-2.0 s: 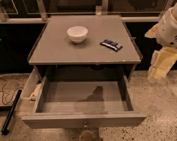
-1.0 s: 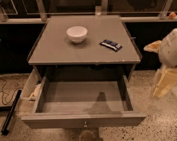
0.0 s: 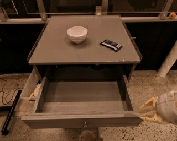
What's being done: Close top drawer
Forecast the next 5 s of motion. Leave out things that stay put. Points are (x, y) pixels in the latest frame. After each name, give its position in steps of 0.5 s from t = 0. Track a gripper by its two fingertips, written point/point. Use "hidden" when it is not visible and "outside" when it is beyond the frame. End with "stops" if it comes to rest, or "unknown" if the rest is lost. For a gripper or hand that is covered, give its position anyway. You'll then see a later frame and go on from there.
robot gripper with yellow fingers: (139, 109)/(140, 117) (138, 108)/(139, 116) (133, 112)/(133, 117) (126, 116)/(126, 118) (123, 116)/(123, 118) (124, 125)/(124, 127) (124, 129)/(124, 131) (120, 127)/(120, 131) (118, 127)/(118, 130) (118, 127)/(118, 131) (118, 122)/(119, 135)

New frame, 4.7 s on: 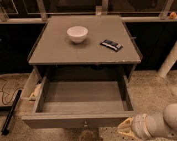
gray top drawer: (85, 96) (85, 91) (85, 86) (85, 84) (85, 84) (85, 84) (85, 84) (85, 84) (85, 84) (85, 84) (85, 82)
robot gripper with yellow fingers: (118, 128)/(118, 131) (119, 119)/(119, 136) (119, 111)/(121, 140) (112, 105)/(112, 116) (112, 96)/(112, 99) (115, 93)/(115, 95) (117, 104)/(118, 106) (114, 108)/(114, 110) (112, 108)/(112, 110) (112, 109)/(112, 111) (112, 103)/(114, 117)

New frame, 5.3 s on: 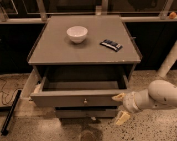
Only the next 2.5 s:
gray top drawer: (85, 80) (85, 77) (85, 74) (85, 72) stops
robot gripper with yellow fingers: (112, 98)/(117, 124) (109, 94)/(112, 110) (106, 89)/(107, 97) (104, 86)/(104, 89) (104, 85)/(105, 90) (104, 83)/(105, 92)

